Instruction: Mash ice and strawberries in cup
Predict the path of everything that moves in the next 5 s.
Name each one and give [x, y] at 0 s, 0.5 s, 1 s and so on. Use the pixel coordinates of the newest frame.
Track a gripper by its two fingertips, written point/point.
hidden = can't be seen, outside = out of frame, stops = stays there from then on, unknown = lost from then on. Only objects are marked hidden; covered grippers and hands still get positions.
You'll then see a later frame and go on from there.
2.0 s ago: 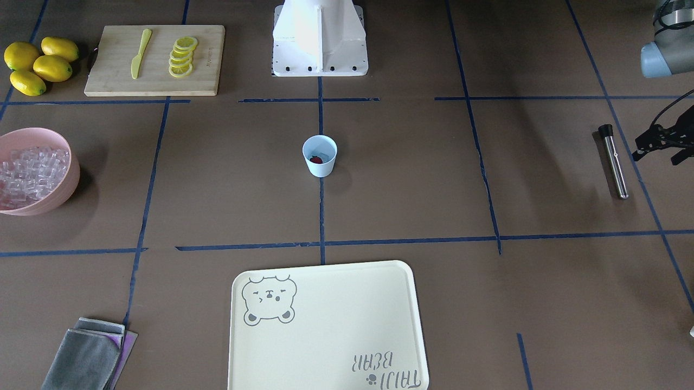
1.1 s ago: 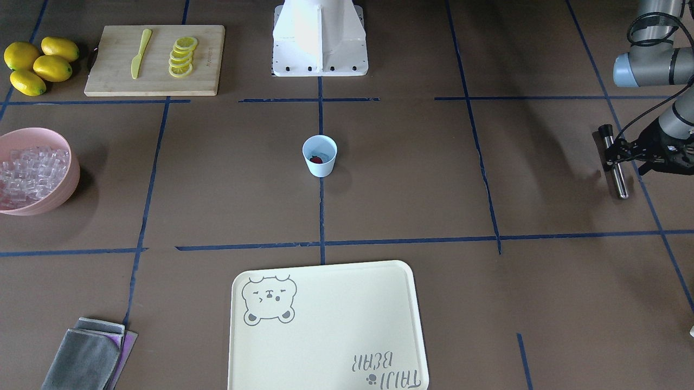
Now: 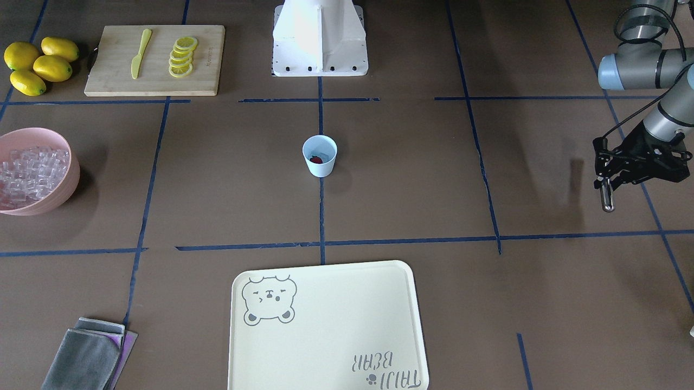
steel muddler with black tip: [604, 174] [527, 169] [410, 138] [334, 112] [325, 112] [316, 112] [317, 119] [316, 122] [314, 121] [309, 112] [338, 117]
robot's left gripper: [607, 190]/[595, 187] [542, 200]/[529, 192] [393, 159]/[385, 146] [319, 106]/[314, 94] [307, 104]/[302, 94] [309, 110]/[304, 100] [310, 119]/[305, 109] [311, 123]/[306, 114] [307, 121]/[302, 111] [304, 124]/[297, 114] [312, 108]/[304, 99]

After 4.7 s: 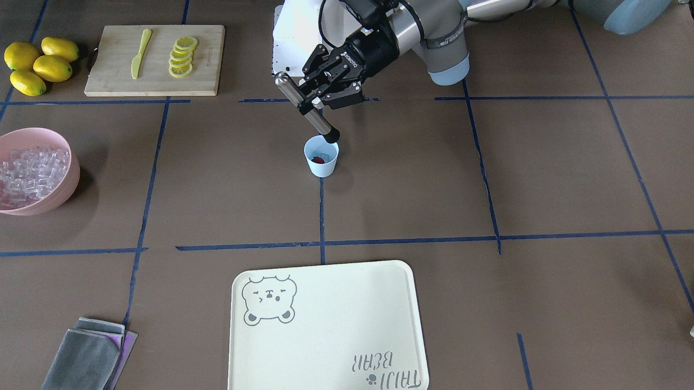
steel muddler with black tip: [307, 107] [369, 127] [435, 143] [507, 149] [580, 156] [632, 162] [621, 167] stops
robot's left gripper: [299, 112]/[292, 102] [344, 124]/[335, 117] [445, 167]/[433, 160] [584, 186]/[568, 183] [639, 176]/[625, 175] [643, 175]/[631, 176] [635, 174]/[619, 176] [634, 165]/[598, 165] outside/[676, 140] outside outside

